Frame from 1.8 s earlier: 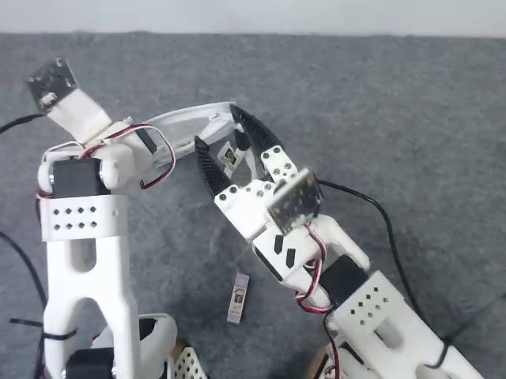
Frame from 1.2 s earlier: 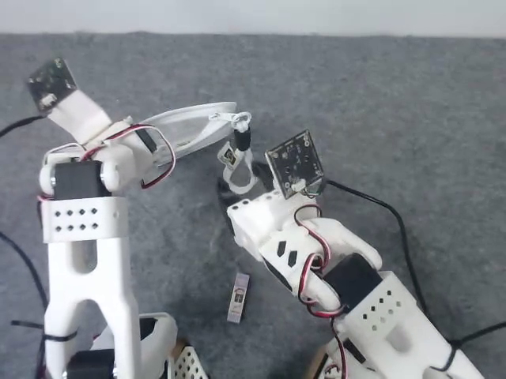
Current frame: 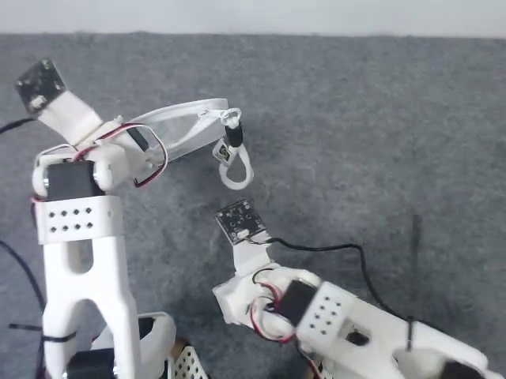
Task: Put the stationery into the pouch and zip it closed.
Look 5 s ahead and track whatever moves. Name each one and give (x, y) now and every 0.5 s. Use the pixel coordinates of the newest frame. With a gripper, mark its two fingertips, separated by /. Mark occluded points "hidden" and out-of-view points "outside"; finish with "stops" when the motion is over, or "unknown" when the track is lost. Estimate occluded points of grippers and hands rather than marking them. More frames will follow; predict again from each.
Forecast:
small lilac eraser: hidden hidden (243, 299) (251, 299) (253, 296) (240, 276) (235, 263) (230, 250) (241, 225) (251, 200) (237, 164)
translucent white zipper pouch: (179, 130) (179, 131) (179, 132) (179, 132) (179, 132) (179, 132) (179, 132) (179, 132) (184, 131) (190, 130) (192, 130)
left gripper: (140, 154)/(143, 158) (140, 154)/(143, 158) (140, 155)/(143, 159) (140, 155)/(143, 159) (140, 155)/(143, 159) (140, 155)/(143, 159) (140, 155)/(143, 159) (140, 155)/(143, 159) (146, 154)/(149, 158) (152, 153)/(155, 157) (154, 152)/(157, 156)
right gripper: (224, 295)/(256, 284) (229, 297)/(255, 290) (235, 298)/(254, 293) (242, 297)/(258, 292) (241, 287)/(258, 283) (229, 257)/(247, 252) (225, 245)/(244, 239) (221, 234)/(240, 226) (231, 215)/(255, 203) (242, 197)/(269, 181) (228, 163)/(254, 146)

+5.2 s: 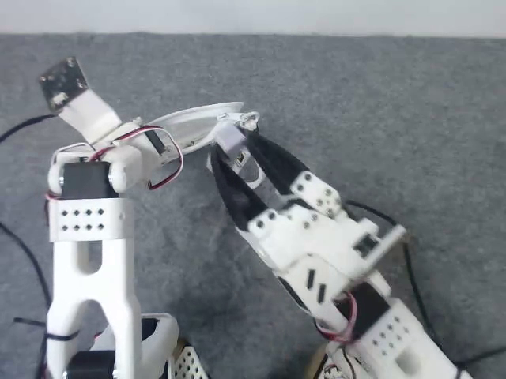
small lilac eraser: (225, 148) (191, 128) (202, 117) (207, 130) (211, 144) (208, 152) hidden hidden hidden hidden hidden
translucent white zipper pouch: (192, 130) (193, 130) (194, 130) (197, 136) (199, 143) (199, 144) (201, 146) (202, 146) (201, 143) stops
left gripper: (154, 152)/(157, 156) (153, 152)/(157, 156) (154, 152)/(157, 156) (158, 153)/(162, 157) (163, 153)/(166, 157) stops
right gripper: (215, 146)/(240, 128) (179, 119)/(200, 107) (185, 107)/(204, 98) (188, 121)/(205, 108) (190, 136)/(207, 118) (189, 144)/(212, 121) (203, 160)/(228, 136) (218, 173)/(244, 150) (235, 176)/(262, 156) (245, 176)/(270, 159) (242, 171)/(264, 158)

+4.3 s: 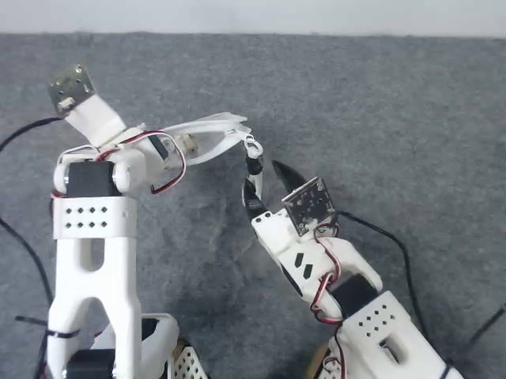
translucent white zipper pouch: (200, 141) (200, 141) (200, 141) (200, 142) (201, 145) (203, 149) (205, 150) (221, 155) (252, 166) (269, 179) (280, 196)
left gripper: (164, 154)/(167, 158) (164, 154)/(167, 158) (164, 154)/(167, 158) (165, 154)/(168, 158) (173, 151)/(176, 155) (187, 145)/(191, 150) (187, 145)/(191, 150) (212, 154)/(216, 158) (247, 194)/(251, 199) (248, 201)/(260, 210) (217, 186)/(256, 211)
right gripper: (246, 178)/(273, 160) (243, 173)/(266, 158) (240, 167)/(260, 156) (238, 165)/(254, 157) (237, 178)/(254, 169) (236, 204)/(255, 192) (221, 239)/(236, 223) (206, 270)/(222, 250) (203, 279)/(219, 259) (212, 268)/(230, 247) (234, 252)/(254, 233)

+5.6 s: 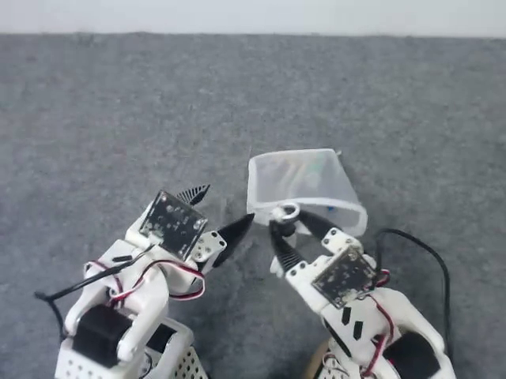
translucent white zipper pouch: (304, 190) (327, 185) (331, 202) (332, 207) (331, 205) (322, 184) (316, 179) (317, 177) (317, 176) (318, 176) (322, 173)
left gripper: (210, 185)/(255, 213) (225, 191)/(268, 224) (250, 197)/(292, 241) (269, 201)/(302, 242) (283, 202)/(304, 234) (287, 201)/(296, 214) (285, 200)/(291, 208) stops
right gripper: (271, 221)/(295, 209) (303, 216)/(328, 208) (302, 242)/(328, 231) (300, 253)/(327, 241) (298, 255)/(324, 242) (305, 232)/(331, 220) (324, 188)/(348, 180) (340, 164)/(362, 158) (359, 148)/(381, 143) (378, 133)/(399, 128) (385, 123)/(406, 119)

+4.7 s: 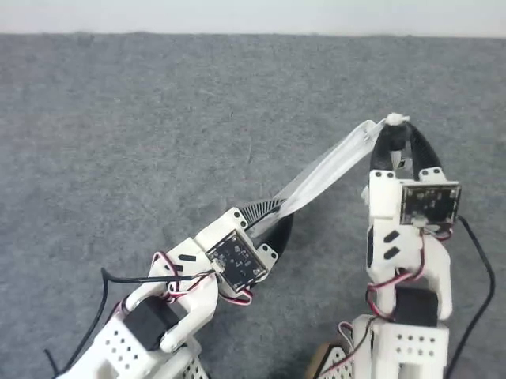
translucent white zipper pouch: (319, 175) (324, 172) (329, 168) (299, 169) (268, 168) (240, 176) (207, 197) stops
left gripper: (286, 200)/(293, 209) (283, 202)/(294, 211) (280, 204)/(295, 212) (232, 175)/(266, 187) (185, 156)/(225, 160) (143, 154)/(184, 146) (96, 154)/(134, 135) (132, 150)/(176, 144) (133, 150)/(139, 151) (163, 152)/(168, 152) (185, 152)/(190, 152)
right gripper: (386, 126)/(406, 122) (385, 121)/(405, 117) (384, 116)/(404, 112) (328, 146)/(357, 134) (302, 174)/(348, 151) (302, 179)/(347, 155) (304, 183)/(347, 159) (308, 174)/(341, 158) (318, 168)/(324, 166) (333, 163)/(339, 163) (331, 172)/(336, 172)

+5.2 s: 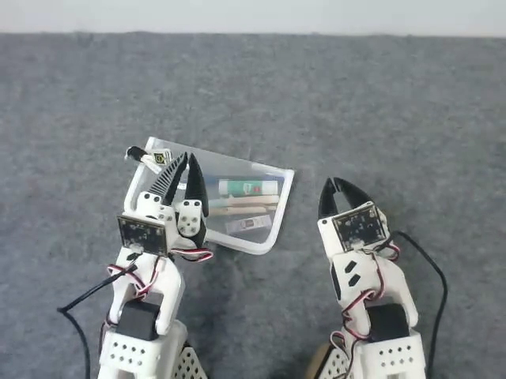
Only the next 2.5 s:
left gripper: (187, 152)/(192, 152) (189, 168)/(213, 171) (175, 187)/(198, 188) (176, 220)/(200, 220) (183, 237)/(202, 241) (192, 238)/(209, 243)
right gripper: (329, 178)/(334, 178) (327, 222)/(334, 220) (329, 258)/(336, 256) (339, 262)/(345, 260) stops

